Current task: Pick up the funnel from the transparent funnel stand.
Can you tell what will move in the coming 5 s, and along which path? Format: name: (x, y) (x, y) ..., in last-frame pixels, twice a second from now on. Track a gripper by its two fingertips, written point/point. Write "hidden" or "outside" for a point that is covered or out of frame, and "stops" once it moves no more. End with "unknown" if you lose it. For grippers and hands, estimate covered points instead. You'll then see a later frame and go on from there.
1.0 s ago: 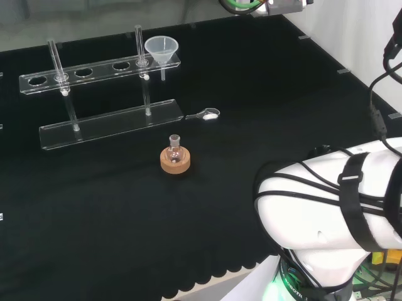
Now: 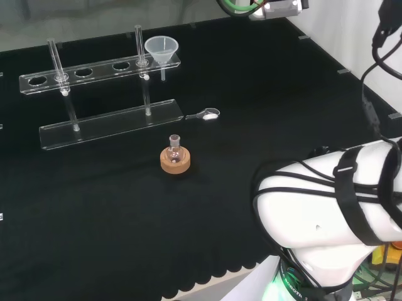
translucent plastic funnel: (162, 51) (162, 51) (162, 51) (162, 51) (162, 51) (162, 51) (162, 51) (162, 51) (162, 51) (164, 47) (164, 38)
robot gripper: outside outside outside (171, 9)/(190, 2) (161, 26)/(180, 13) (152, 44)/(171, 27) (151, 52)/(167, 35) (154, 56)/(164, 40) (157, 59)/(162, 44) (160, 59)/(163, 45) (161, 52)/(163, 41)

